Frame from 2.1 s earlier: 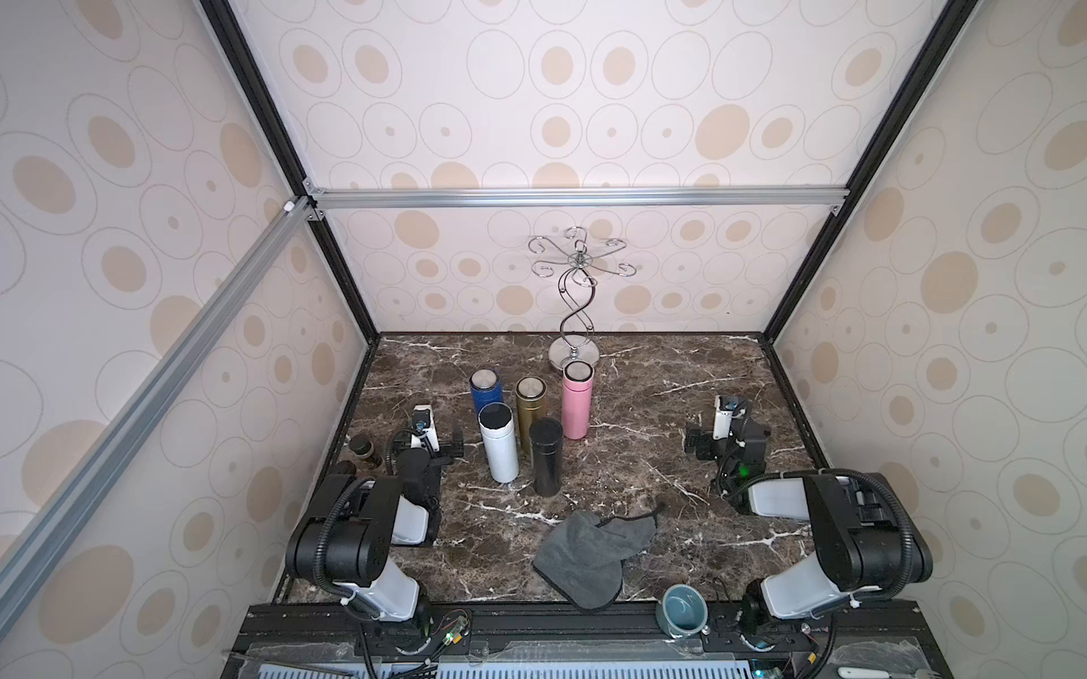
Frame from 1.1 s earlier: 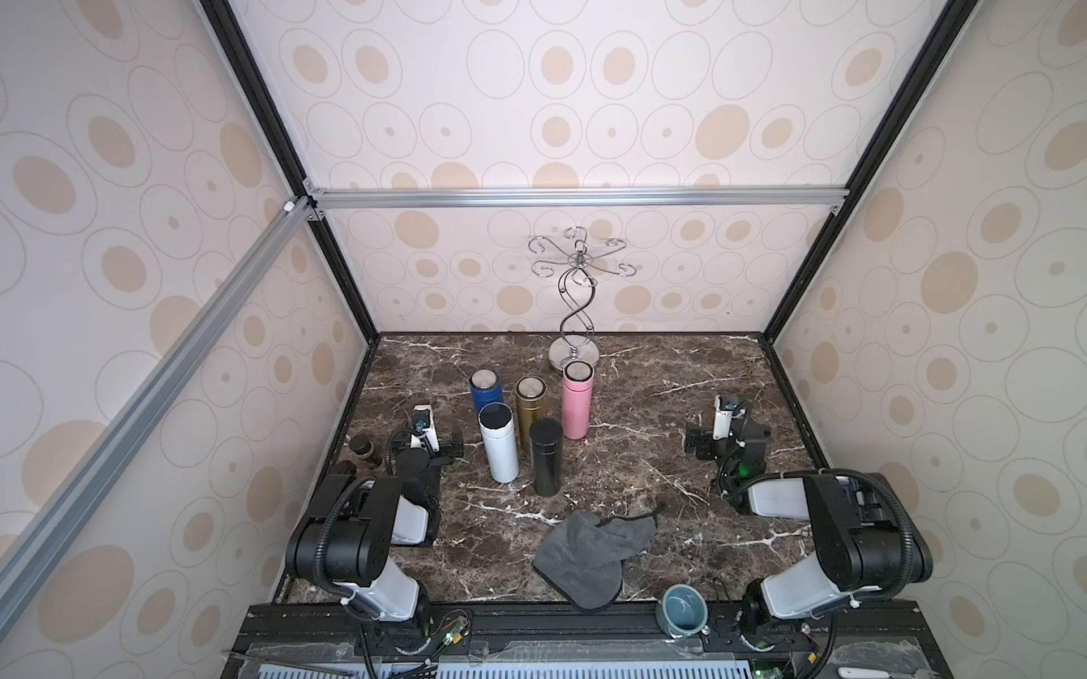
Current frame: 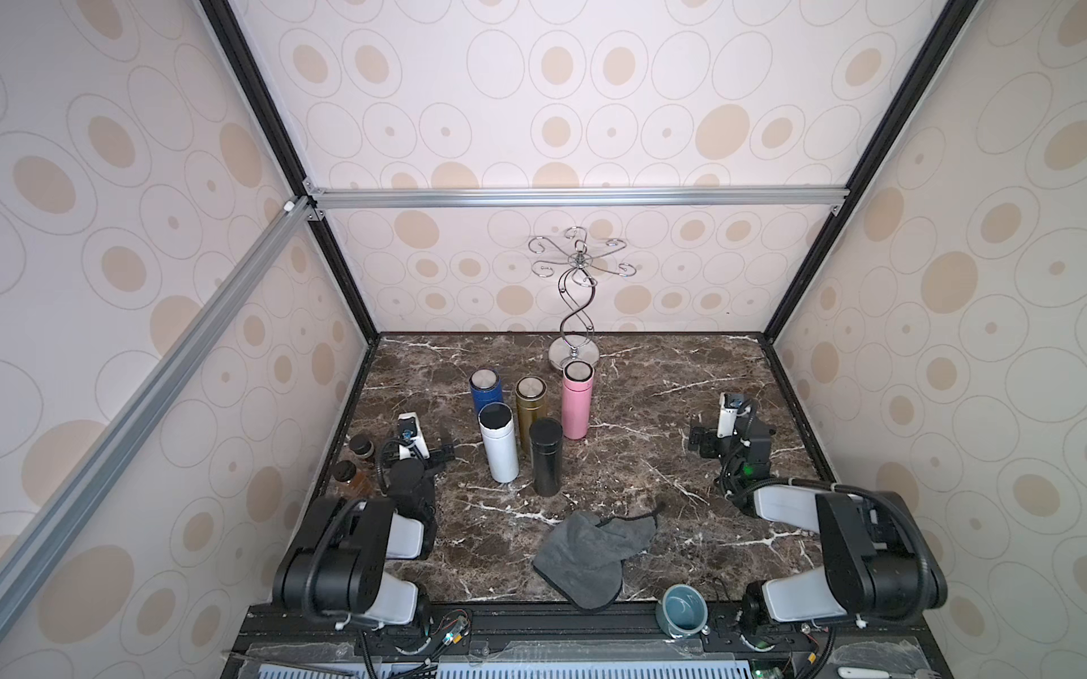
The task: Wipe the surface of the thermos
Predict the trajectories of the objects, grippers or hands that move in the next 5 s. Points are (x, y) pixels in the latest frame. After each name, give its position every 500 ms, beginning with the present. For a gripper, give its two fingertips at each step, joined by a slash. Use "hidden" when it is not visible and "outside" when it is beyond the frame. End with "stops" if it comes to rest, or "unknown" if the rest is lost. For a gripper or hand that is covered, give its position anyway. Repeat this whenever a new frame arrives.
robot's left gripper: (392, 430)/(438, 422) (334, 444)/(375, 409) (346, 417)/(390, 381) (336, 392)/(387, 360) (418, 347)/(475, 342) (500, 364)/(558, 380) (504, 412)/(560, 430) (503, 446)/(554, 462) (507, 460)/(555, 473) (520, 463)/(566, 477) (521, 457)/(568, 467)
robot's right gripper: (691, 421)/(733, 421) (719, 396)/(765, 408) (698, 414)/(744, 422) (694, 434)/(743, 440) (690, 445)/(738, 450) (670, 451)/(718, 450) (654, 464)/(702, 461) (642, 477)/(688, 473) (634, 478)/(677, 474) stops

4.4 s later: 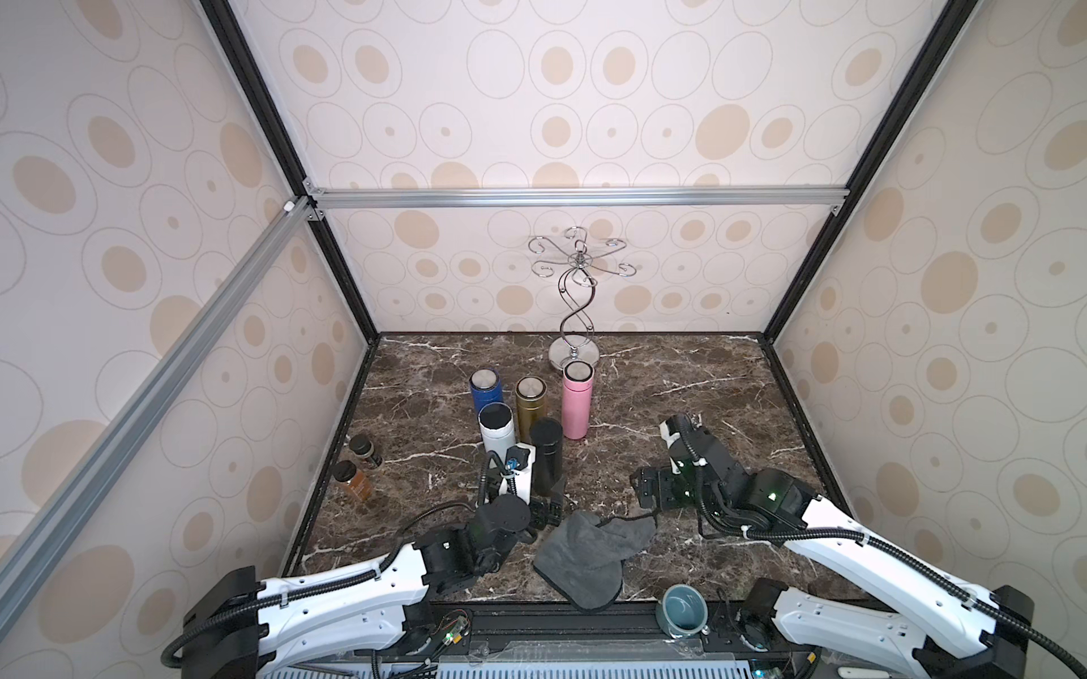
robot's left gripper: (518, 464)/(565, 478) (520, 457)/(567, 468) (522, 453)/(568, 461) (522, 449)/(569, 456) (522, 447)/(568, 452) (524, 446)/(569, 449) (525, 440)/(567, 442) (530, 438)/(563, 441) (533, 438)/(563, 441) (545, 433)/(575, 442) (539, 427)/(569, 437)
robot's right gripper: (632, 479)/(675, 474) (631, 479)/(674, 474) (634, 476)/(678, 471) (636, 474)/(680, 470) (639, 475)/(683, 471) (640, 475)/(683, 471) (644, 476)/(685, 473) (646, 479)/(685, 476) (646, 480)/(684, 478) (621, 505)/(652, 496) (583, 545)/(615, 527)

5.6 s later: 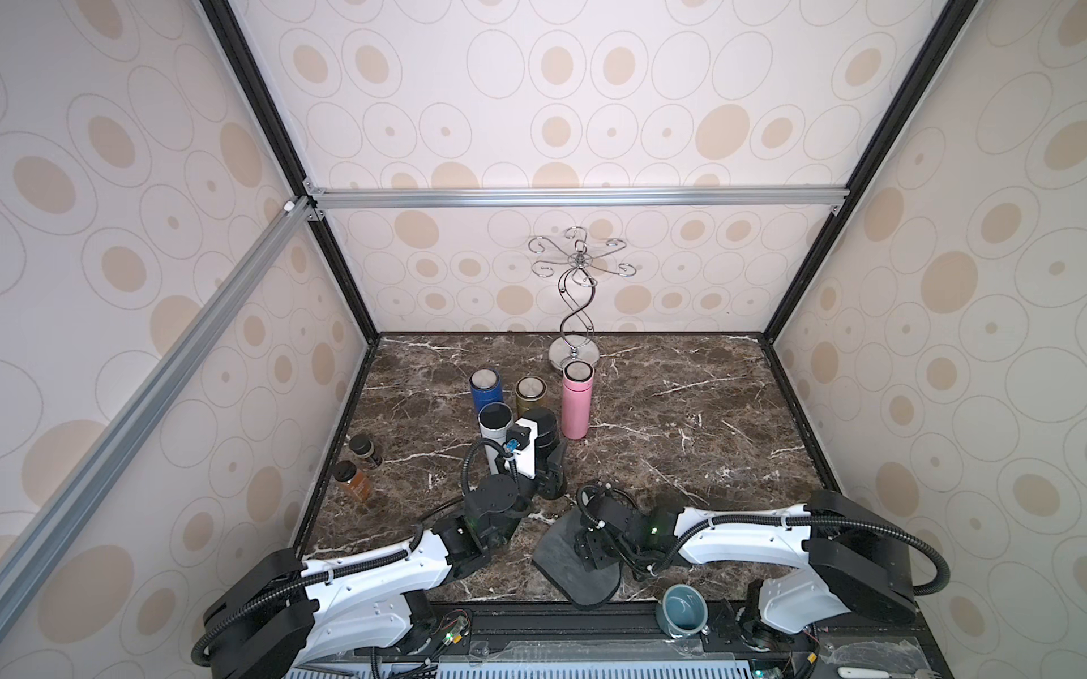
black thermos: (545, 453) (552, 456) (570, 460) (580, 456) (584, 445) (587, 439) (589, 435) (586, 434) (578, 444) (586, 460) (594, 470)
grey cloth: (583, 555) (602, 538) (633, 493) (619, 485) (621, 507) (608, 507) (610, 505) (633, 503) (660, 486) (650, 450) (627, 460)
robot's left gripper: (533, 430)/(563, 439) (540, 433)/(569, 443) (560, 435)/(586, 444) (574, 434)/(598, 443) (575, 426)/(600, 434) (584, 419)/(608, 426) (581, 417)/(605, 423) (574, 409)/(599, 417) (567, 417)/(591, 429) (585, 436)/(604, 458) (596, 443)/(611, 466)
robot's right gripper: (577, 549)/(608, 535) (610, 533)/(612, 532) (648, 479)/(651, 479) (605, 468)/(607, 468) (612, 493)/(614, 493) (592, 485)/(595, 484) (601, 489)/(603, 489) (633, 488)/(635, 487) (667, 469)/(670, 468) (649, 432)/(651, 432) (617, 444)/(618, 444)

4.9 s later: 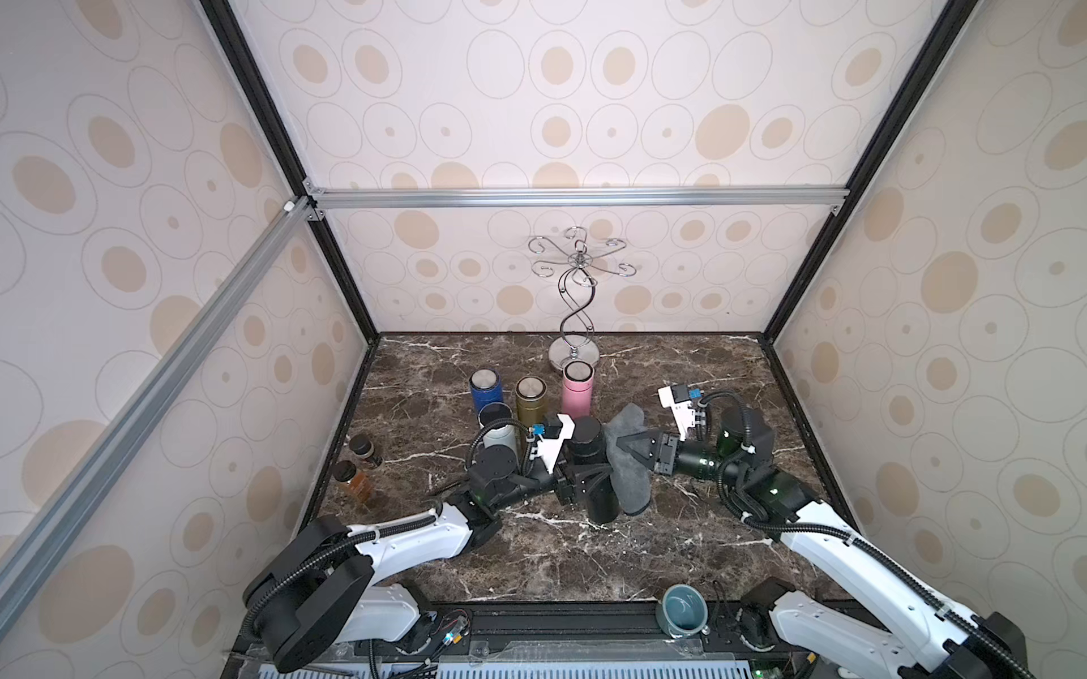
grey cloth: (627, 458) (627, 469) (630, 464) (632, 460) (635, 455) (633, 475) (647, 450) (624, 423) (611, 436) (636, 465) (640, 508)
robot's right gripper: (618, 442)/(619, 442) (619, 462)/(620, 462) (612, 472)/(612, 472) (626, 445)/(627, 445) (633, 439)/(634, 439) (625, 464)/(627, 464) (646, 433)/(648, 432) (617, 411)/(619, 410) (594, 434)/(596, 433) (620, 458)/(622, 457) (641, 507)/(643, 506)

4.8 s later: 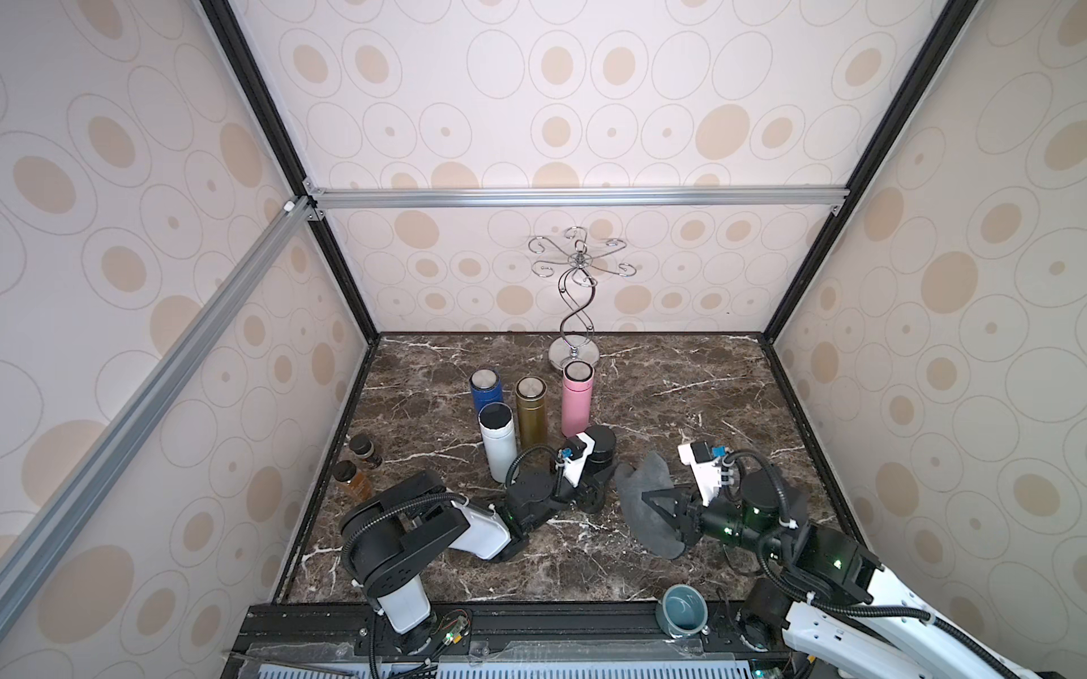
black thermos: (594, 469) (590, 461) (586, 457) (587, 458) (588, 458) (584, 457) (582, 459) (581, 465) (579, 452) (577, 440) (577, 433)
grey cloth: (650, 502) (620, 520) (591, 524) (588, 525) (585, 525) (569, 520) (593, 516) (630, 506) (632, 493) (627, 476) (614, 462)
robot's left gripper: (593, 443)/(616, 463) (587, 436)/(612, 450) (585, 436)/(611, 449) (585, 435)/(611, 448) (585, 435)/(611, 448) (580, 433)/(606, 445) (583, 436)/(609, 449) (578, 441)/(604, 456) (575, 424)/(601, 440) (567, 413)/(593, 427) (570, 408)/(595, 421)
robot's right gripper: (644, 494)/(646, 493) (612, 511)/(615, 509) (585, 498)/(587, 497) (584, 499)/(587, 499) (589, 502)/(592, 502) (564, 495)/(566, 495) (602, 501)/(604, 501) (645, 485)/(647, 486) (660, 475)/(662, 476) (627, 459)/(627, 460) (613, 443)/(613, 444)

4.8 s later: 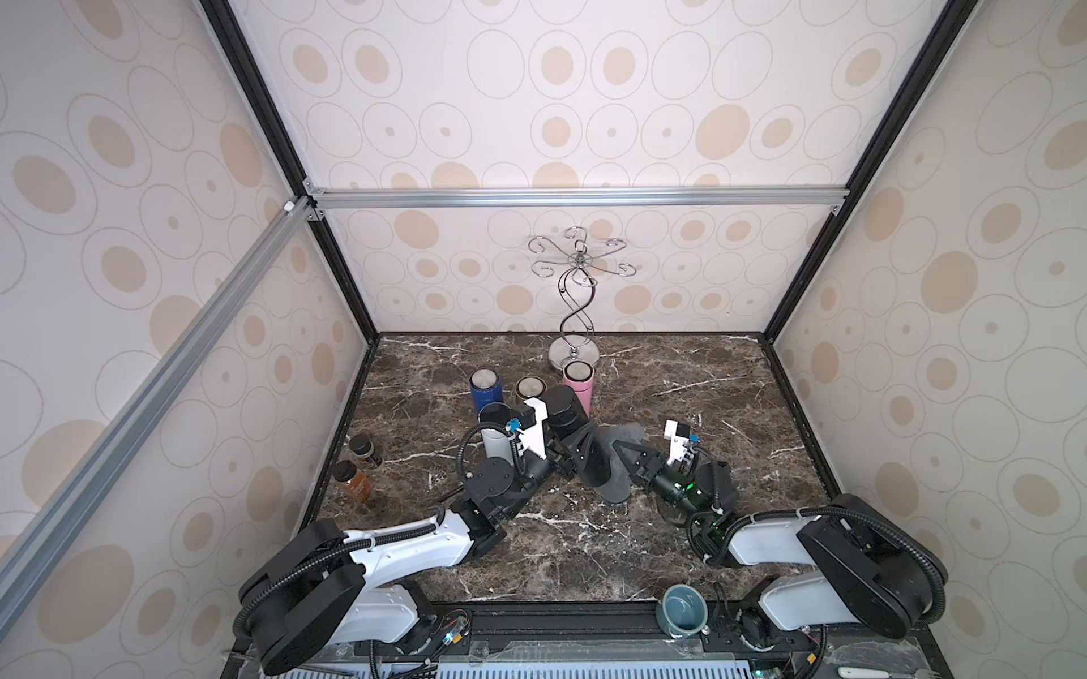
black thermos: (577, 435) (577, 429) (576, 423) (577, 406) (581, 402) (583, 409) (586, 420) (592, 450) (605, 451) (611, 454) (610, 441)
grey cloth: (615, 462) (613, 463) (611, 463) (610, 455) (611, 460) (634, 456) (656, 444) (634, 413) (622, 418) (617, 441) (642, 434)
robot's left gripper: (570, 410)/(595, 423) (568, 404)/(594, 417) (565, 396)/(590, 408) (567, 381)/(593, 393) (567, 375)/(593, 387) (567, 375)/(593, 387) (581, 392)/(604, 410) (608, 425)/(612, 455) (624, 424)/(620, 454) (626, 423)/(624, 452) (624, 413)/(626, 443)
robot's right gripper: (613, 446)/(613, 447) (616, 447)/(616, 448) (615, 446)/(615, 447) (613, 437)/(613, 438) (616, 443)/(616, 444) (634, 454)/(633, 454) (668, 421)/(667, 422) (639, 388)/(638, 389) (613, 405)/(612, 406) (606, 436)/(606, 438) (638, 424)/(638, 425)

